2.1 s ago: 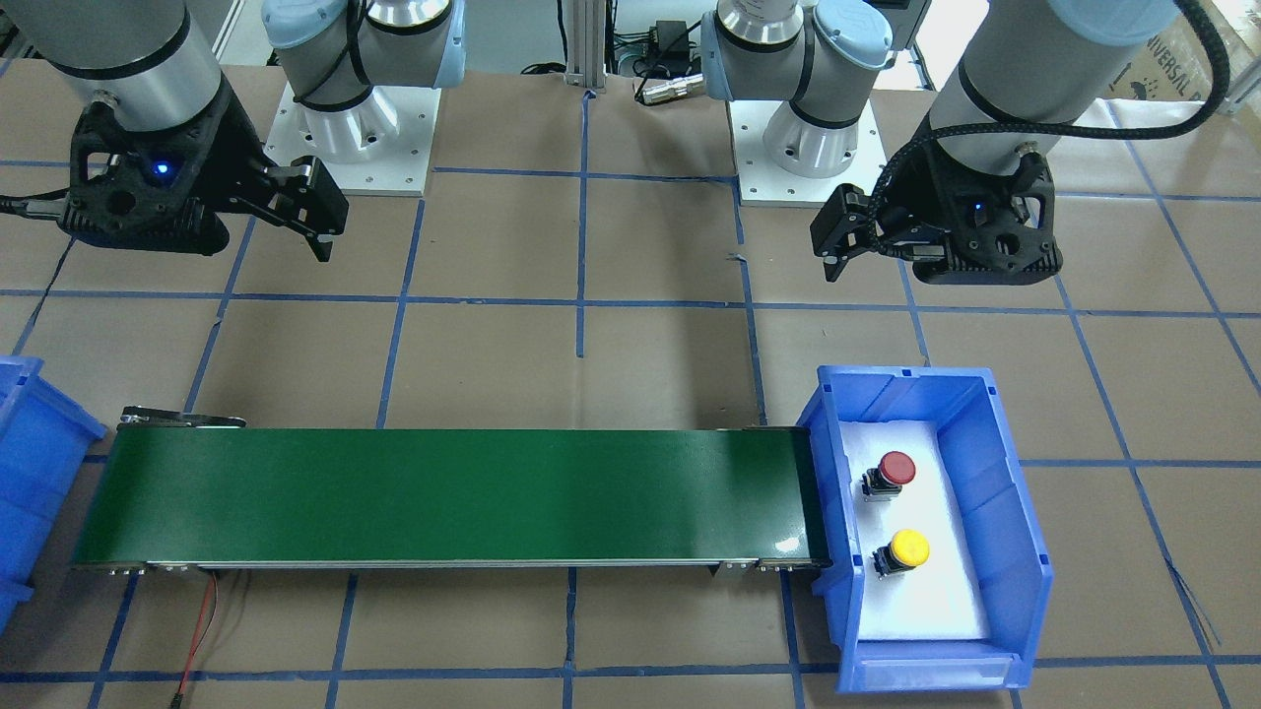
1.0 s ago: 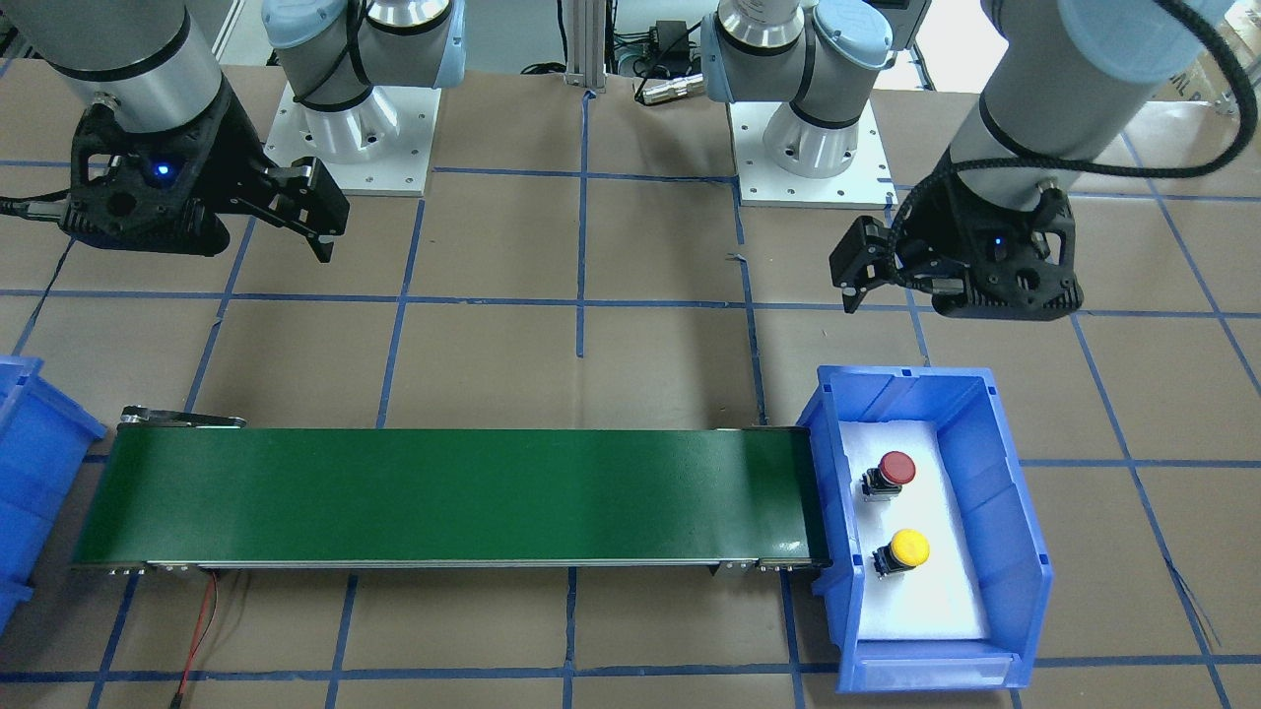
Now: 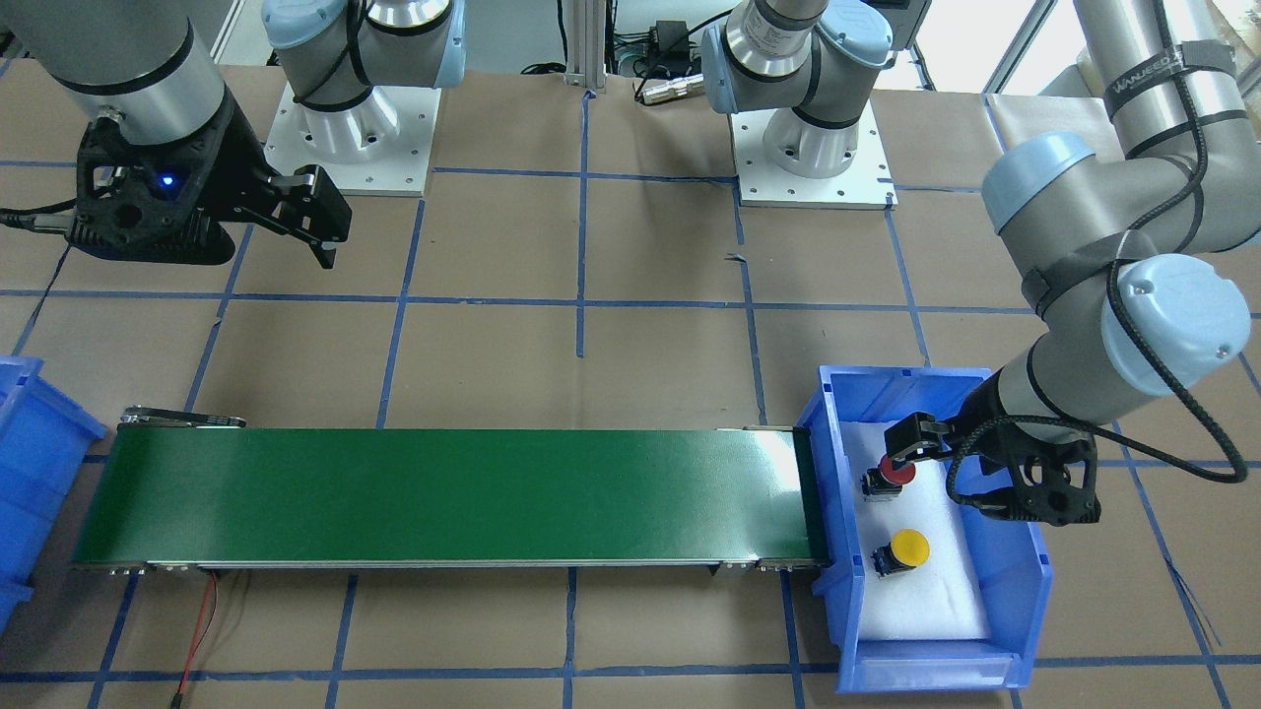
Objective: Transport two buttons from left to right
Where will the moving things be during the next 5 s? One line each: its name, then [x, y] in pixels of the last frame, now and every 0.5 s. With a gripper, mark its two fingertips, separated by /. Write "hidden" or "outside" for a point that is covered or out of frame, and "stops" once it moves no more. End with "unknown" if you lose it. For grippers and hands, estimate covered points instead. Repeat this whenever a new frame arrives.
red push button: [889, 475] [889, 475] [889, 474] [901, 470] [913, 465] [886, 462] [830, 464] [782, 481] [734, 497] [715, 501] [709, 499]
robot's left gripper: [977, 466]/[896, 463] [952, 482]/[877, 478] [931, 479]/[863, 475] [911, 478]/[869, 476] [914, 475]/[884, 473] [944, 450]/[908, 447] [826, 474]/[791, 472] [759, 511]/[726, 510] [743, 505]/[710, 504] [740, 495]/[701, 493] [767, 492]/[685, 488]

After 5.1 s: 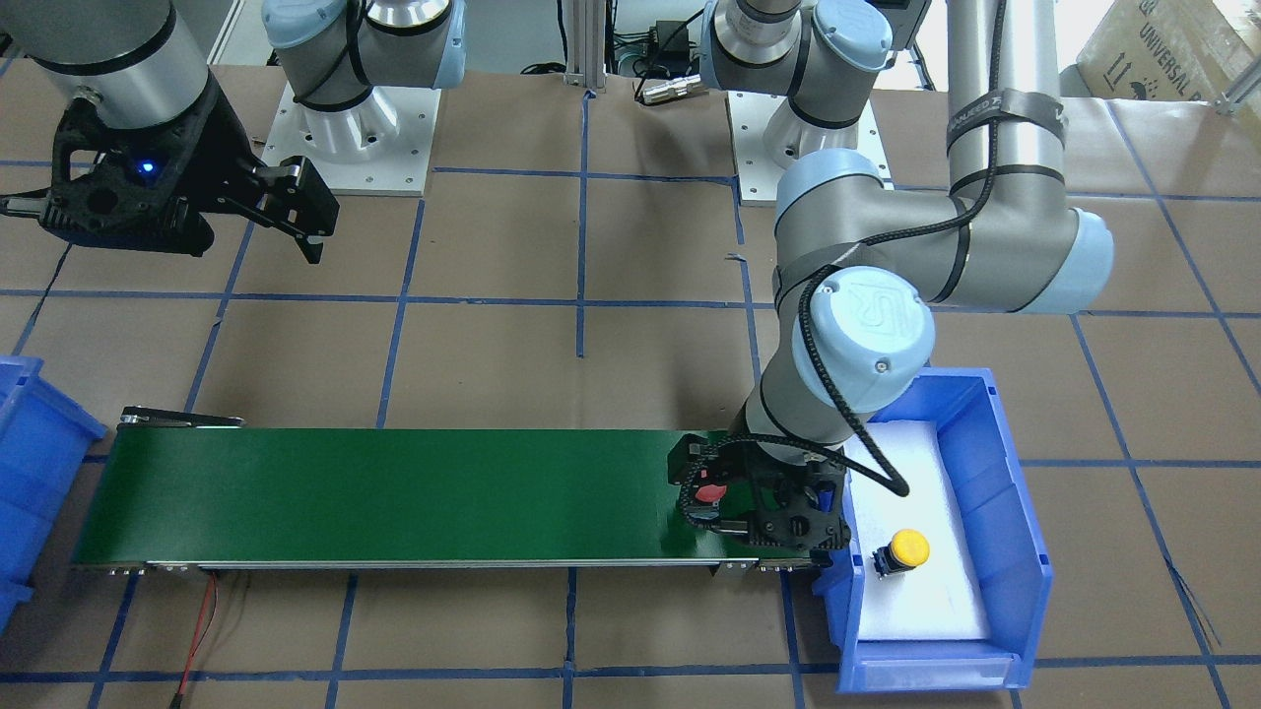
red push button: [707, 498] [693, 496] [679, 494] [667, 494] [654, 494] [643, 494] [632, 494] [620, 494] [608, 494] [596, 494] [584, 494]
yellow push button: [902, 553] [902, 553] [902, 553] [902, 553] [902, 553] [902, 553] [902, 553] [909, 546] [927, 526] [944, 506] [884, 489]
robot's left gripper: [781, 494]/[696, 491] [904, 507]/[818, 509] [997, 535]/[912, 536] [978, 559]/[898, 558] [954, 561]/[880, 562] [942, 555]/[875, 556] [928, 555]/[884, 557] [924, 555]/[889, 556] [928, 555]/[899, 556] [960, 529]/[929, 530] [911, 478]/[876, 475]
robot's right gripper: [314, 255]/[208, 248] [318, 250]/[212, 244] [314, 259]/[208, 253] [312, 272]/[205, 266] [322, 283]/[221, 270] [323, 286]/[222, 273] [323, 285]/[222, 272] [323, 283]/[221, 271] [324, 281]/[221, 270] [324, 278]/[220, 269] [318, 281]/[213, 276]

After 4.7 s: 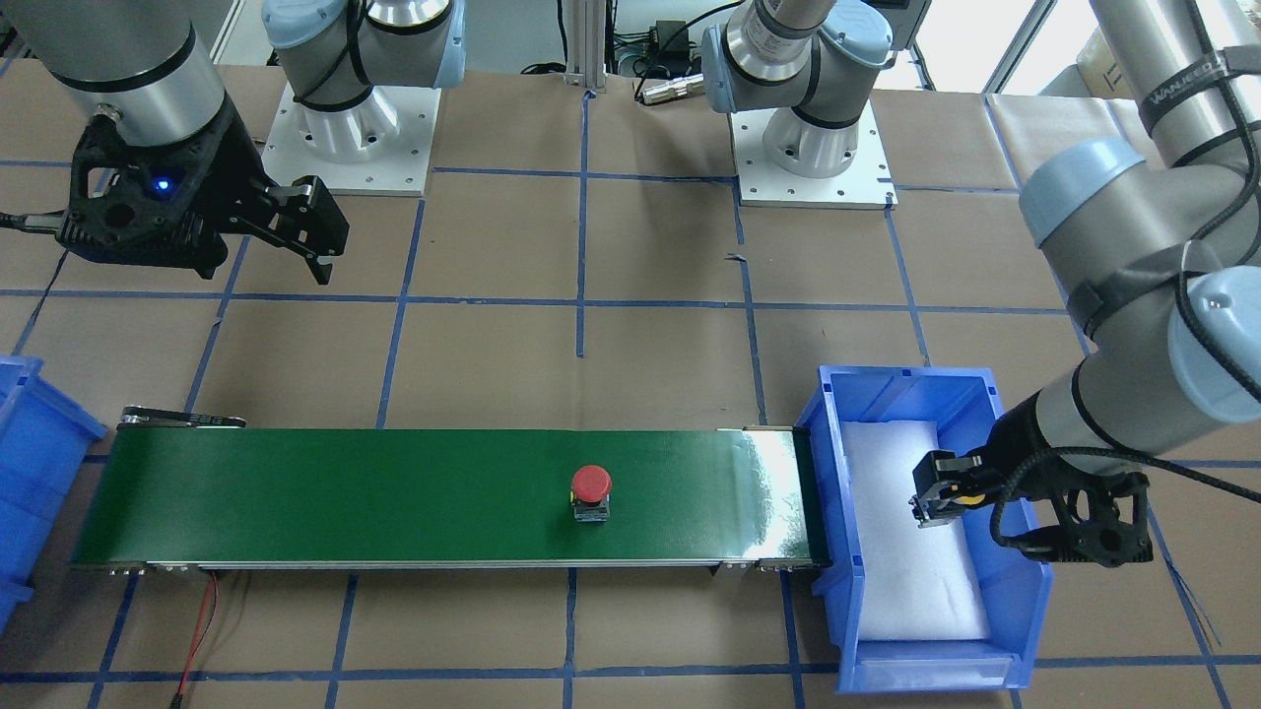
red push button: [591, 494] [578, 494] [565, 494] [552, 494] [538, 494] [525, 494] [513, 494] [500, 494] [487, 494] [474, 494] [461, 494]
yellow push button: [952, 498] [836, 483] [776, 482] [750, 492] [725, 500] [712, 498] [698, 496] [685, 494] [671, 494] [658, 494] [644, 494]
robot's left gripper: [961, 503]/[928, 503] [853, 471]/[818, 469] [751, 492]/[717, 491] [737, 504]/[706, 502] [745, 496]/[704, 494] [787, 485]/[703, 480] [876, 412]/[783, 405] [975, 281]/[879, 281] [952, 267]/[854, 266] [935, 275]/[841, 275] [940, 278]/[845, 278]
robot's right gripper: [323, 277]/[217, 271] [307, 282]/[201, 282] [209, 278]/[95, 305] [197, 288]/[92, 319] [207, 329]/[113, 377] [188, 369]/[114, 440] [173, 391]/[108, 469] [162, 383]/[94, 460] [162, 383]/[94, 461] [160, 386]/[105, 468] [157, 392]/[107, 475]

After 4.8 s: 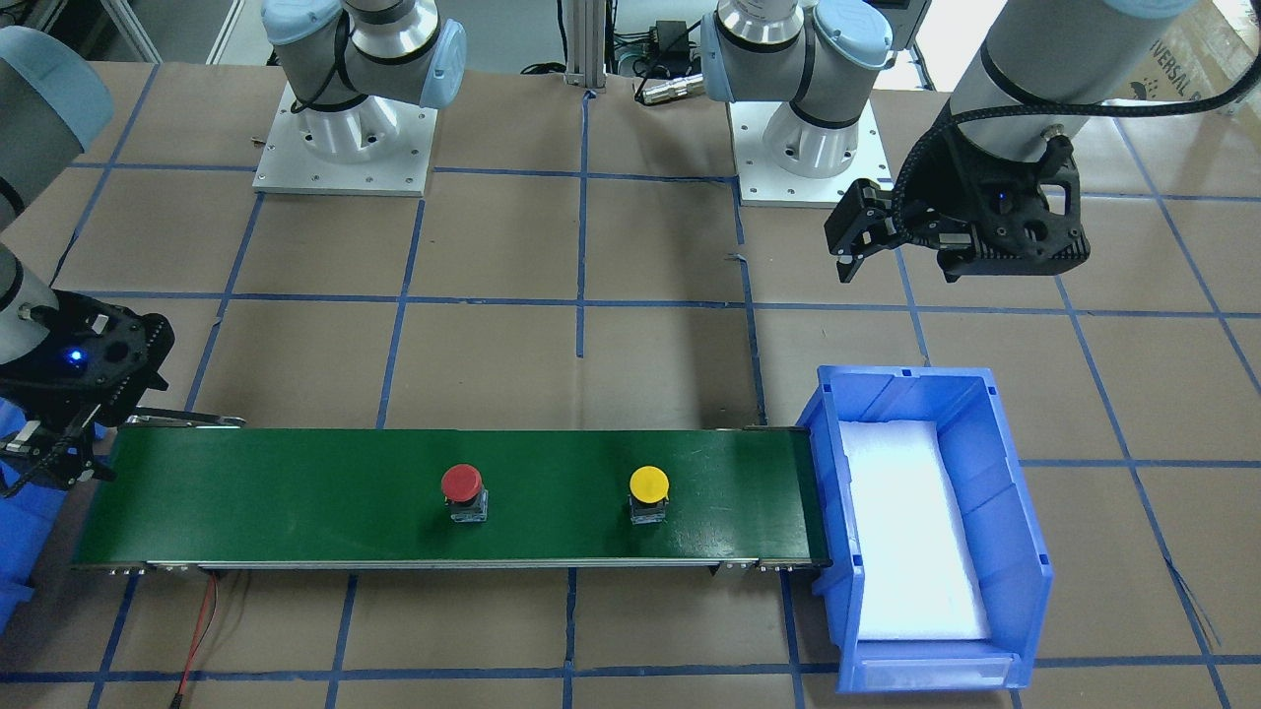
red push button: [465, 494] [451, 494] [437, 494] [424, 494] [410, 494] [396, 494] [384, 494] [372, 494] [360, 494] [348, 494] [334, 494]
yellow push button: [648, 494] [634, 494] [621, 494] [609, 494] [596, 494] [583, 494] [571, 494] [559, 494] [547, 494] [536, 494] [522, 494]
robot's right gripper: [158, 391]/[108, 473] [157, 394]/[107, 477] [159, 402]/[109, 485] [151, 406]/[105, 490] [157, 410]/[117, 493] [164, 417]/[126, 501] [161, 422]/[123, 506] [166, 436]/[135, 519] [169, 438]/[141, 521] stops

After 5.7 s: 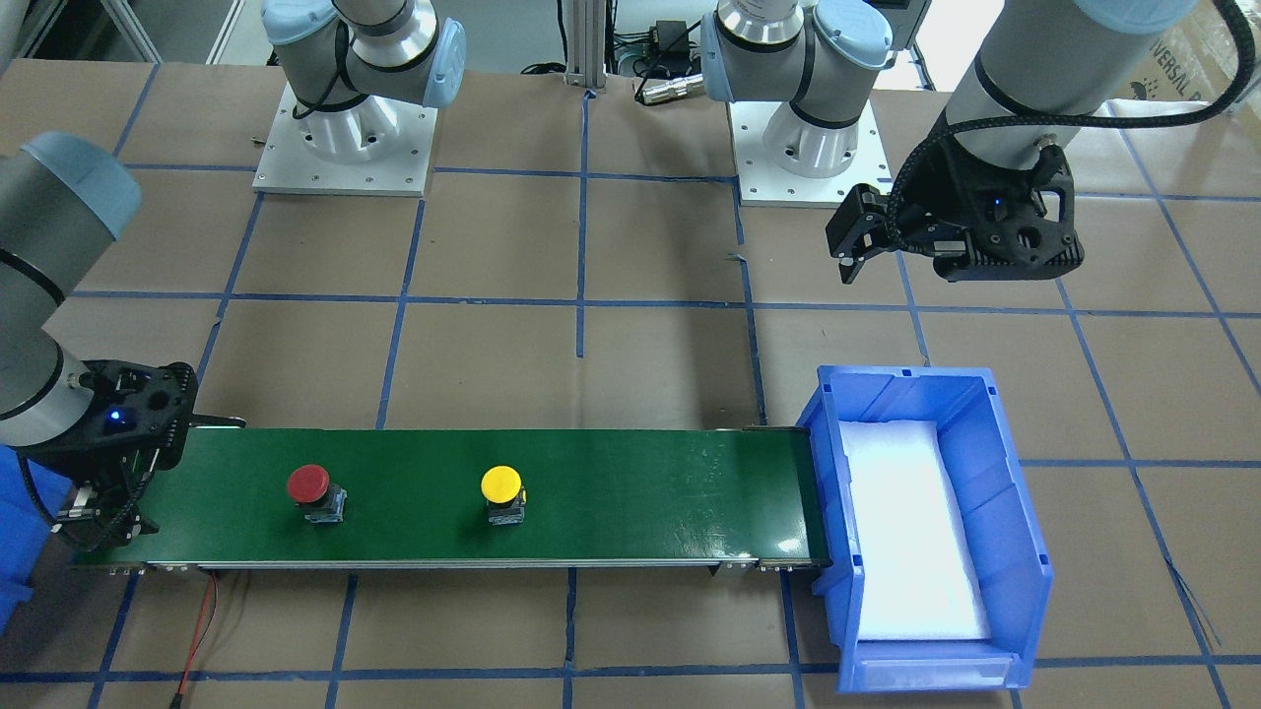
red push button: [315, 494] [303, 494] [290, 494] [277, 494] [265, 494] [252, 494] [240, 494] [229, 494] [207, 491] [186, 488] [171, 486]
yellow push button: [502, 494] [492, 494] [479, 494] [466, 494] [453, 494] [440, 494] [428, 494] [417, 494] [405, 494] [393, 494] [380, 494]
robot's right gripper: [171, 444]/[150, 527] [173, 448]/[152, 530] [186, 454]/[165, 535] [202, 449]/[177, 528] [206, 448]/[174, 526] [216, 445]/[183, 523] [228, 448]/[195, 524] [230, 450]/[199, 526] [231, 453]/[203, 526] [221, 476]/[208, 513] [122, 467]/[106, 498]

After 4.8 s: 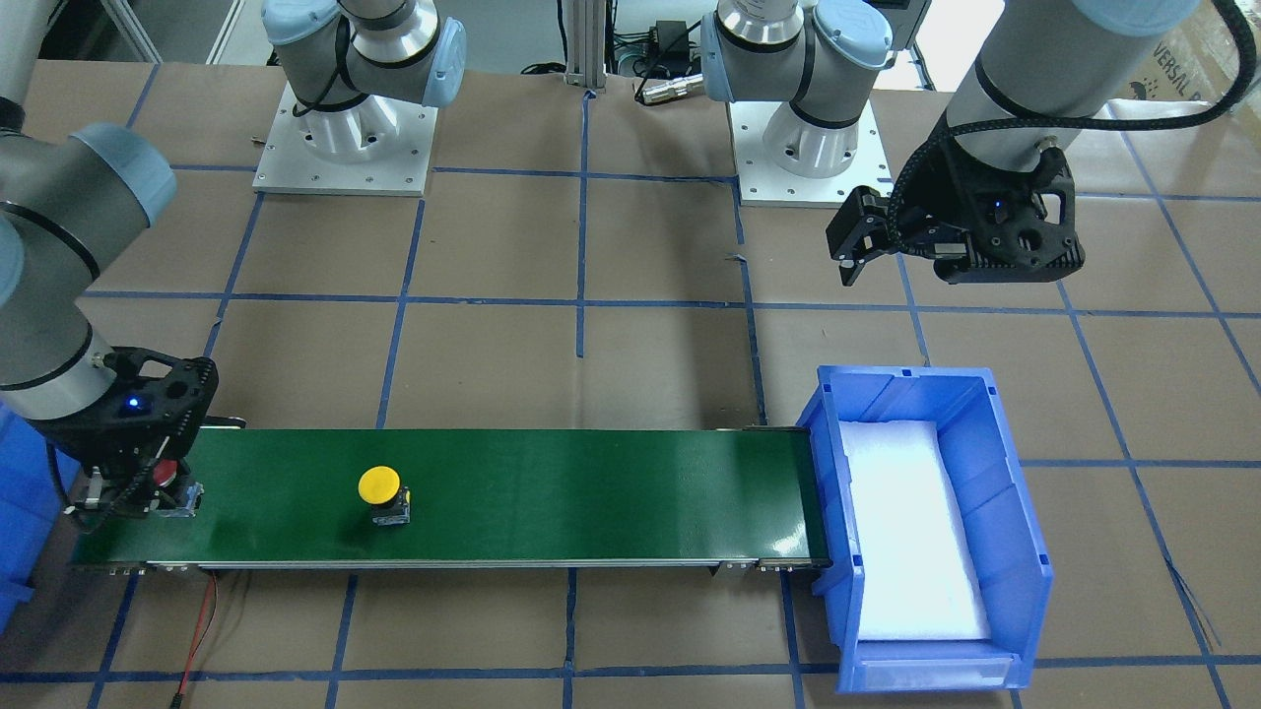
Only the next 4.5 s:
yellow push button: [384, 494] [370, 494] [357, 494] [344, 494] [331, 494] [318, 494] [306, 494] [293, 494] [281, 494] [274, 494]
robot's right gripper: [179, 476]/[166, 506] outside outside outside outside outside [32, 425]/outside [119, 456]/[74, 540] [134, 473]/[90, 557] [140, 477]/[99, 561]

